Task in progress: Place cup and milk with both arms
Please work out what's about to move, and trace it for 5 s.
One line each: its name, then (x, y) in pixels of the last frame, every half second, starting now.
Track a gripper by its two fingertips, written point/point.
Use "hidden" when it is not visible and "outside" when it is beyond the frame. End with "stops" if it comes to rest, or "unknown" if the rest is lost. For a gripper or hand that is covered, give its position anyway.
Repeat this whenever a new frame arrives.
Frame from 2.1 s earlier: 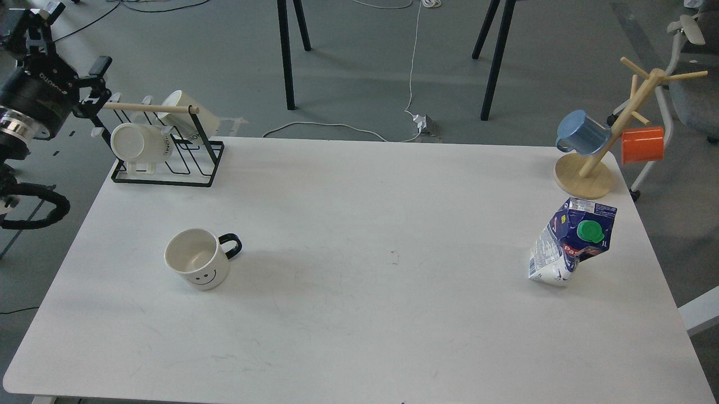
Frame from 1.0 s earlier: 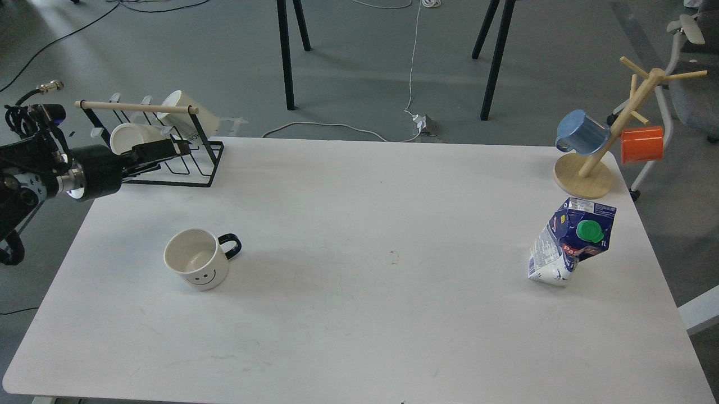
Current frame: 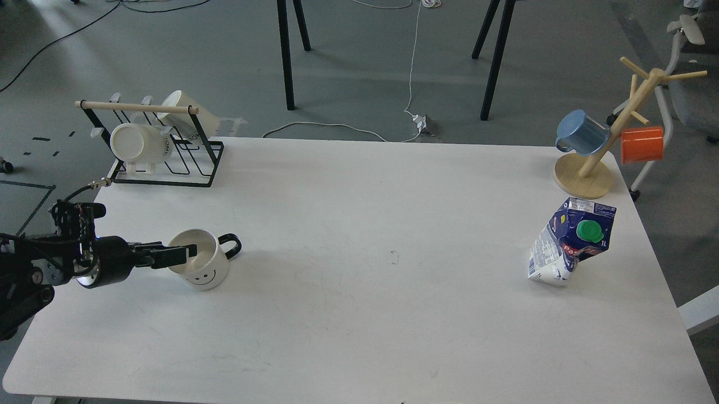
white smiley mug with black handle: (200, 259) (211, 245) (242, 232) (328, 247) (338, 255) (329, 258) stops
robot's left gripper: (186, 248)/(159, 247) (183, 253)/(183, 253) (227, 218)/(226, 218) (316, 254)/(313, 253) (320, 258)/(305, 254) (319, 239)/(299, 235) (274, 86)/(275, 118) (136, 101)/(171, 135) (142, 111)/(175, 145) (140, 131)/(173, 165) (137, 140)/(169, 173)
robot's right gripper: outside outside outside outside outside outside outside (678, 306)/(623, 326) (604, 293)/(555, 311) (597, 262)/(548, 278) (572, 247)/(544, 256)

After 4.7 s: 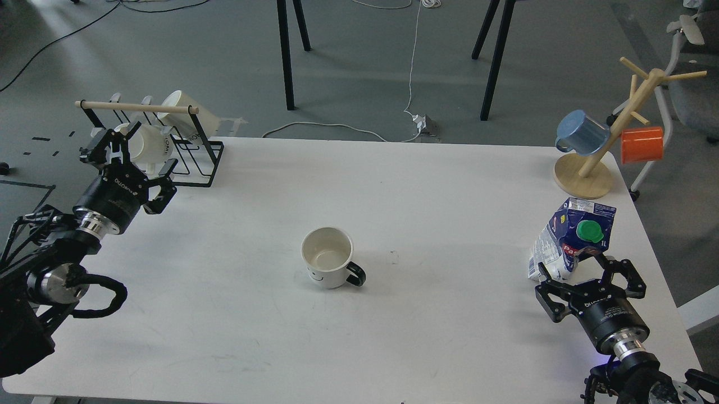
blue milk carton with green cap: (570, 241) (563, 238) (544, 233) (499, 235) (455, 237) (424, 240) (416, 249) (414, 254) (414, 257) stops
robot's left gripper: (141, 133)/(174, 166) (134, 145)/(166, 178) (133, 153)/(165, 186) (130, 158)/(162, 190) (130, 159)/(162, 192) (130, 165)/(160, 197) stops
robot's right gripper: (591, 250)/(542, 264) (561, 251)/(551, 254) (548, 246)/(541, 248) (475, 232)/(468, 234) (443, 247)/(437, 250) (429, 252)/(423, 255) (422, 261)/(416, 265) (419, 265)/(410, 270) (425, 265)/(411, 274) (435, 263)/(407, 281) (447, 271)/(405, 299)

